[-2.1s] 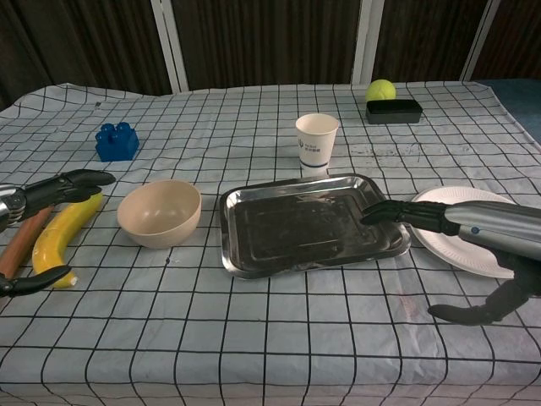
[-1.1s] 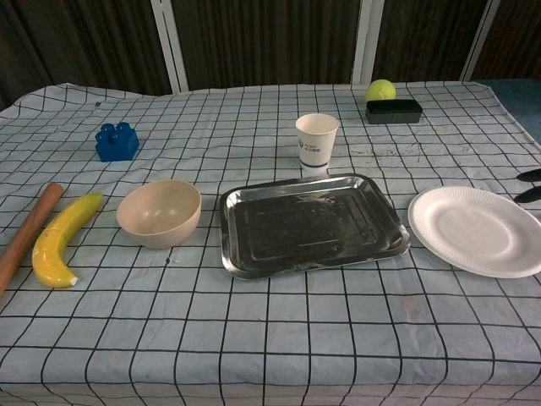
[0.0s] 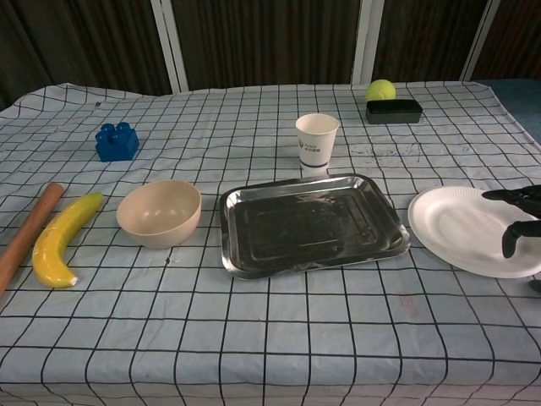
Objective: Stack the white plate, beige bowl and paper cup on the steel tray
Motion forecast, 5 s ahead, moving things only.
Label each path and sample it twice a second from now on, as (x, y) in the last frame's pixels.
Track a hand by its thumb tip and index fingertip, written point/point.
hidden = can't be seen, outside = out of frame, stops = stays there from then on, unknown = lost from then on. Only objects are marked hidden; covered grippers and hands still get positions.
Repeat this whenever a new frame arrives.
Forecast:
white paper plate: (479, 232) (478, 230) (485, 226) (477, 175) (370, 171) (304, 209) (307, 218) (308, 222) (307, 223) (306, 223) (313, 229)
right robot hand: (531, 283)/(507, 255) (511, 273)/(502, 257) (514, 259)/(521, 250) (502, 210)/(515, 204) (389, 204)/(399, 196) (324, 241)/(329, 231) (331, 250)/(302, 202) (335, 258)/(279, 179) (340, 259)/(276, 182) (348, 257)/(280, 186) (361, 258)/(295, 192)

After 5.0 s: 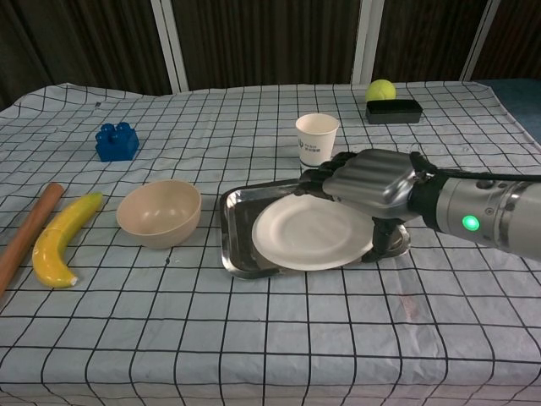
white paper plate: (314, 230) (292, 221) (292, 223) stops
beige bowl: (160, 214) (160, 214) (160, 214) (160, 214) (160, 214) (160, 214) (179, 210) (197, 191) (260, 146) (300, 192) (303, 202)
right robot hand: (363, 259)/(296, 193) (340, 248)/(282, 179) (354, 244)/(292, 178) (340, 231)/(280, 158) (281, 229)/(237, 168) (208, 243)/(190, 212) (197, 238)/(191, 223) (213, 209)/(208, 194) (284, 164)/(278, 149) (328, 208)/(318, 196) (342, 202)/(315, 178)

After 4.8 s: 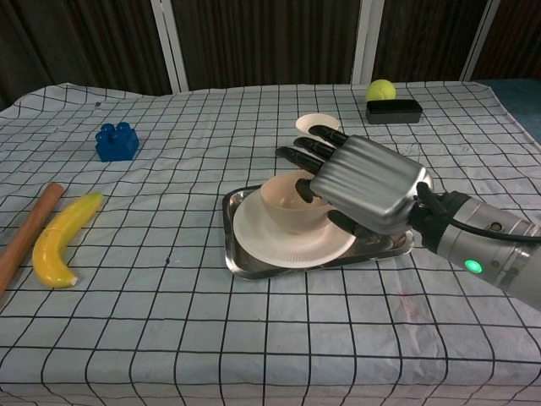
white paper cup: (316, 144) (316, 144) (316, 144) (315, 145) (318, 147) (322, 147) (309, 133) (295, 143) (299, 188) (307, 197) (306, 198)
right robot hand: (330, 214)/(309, 200) (366, 178)/(328, 134) (368, 154)/(340, 106) (333, 162)/(318, 127) (333, 157)/(327, 139) (331, 140)/(329, 133) (319, 116)/(317, 111) (309, 126)/(306, 119) (314, 177)/(303, 165) (348, 189)/(303, 140) (442, 192)/(369, 106)

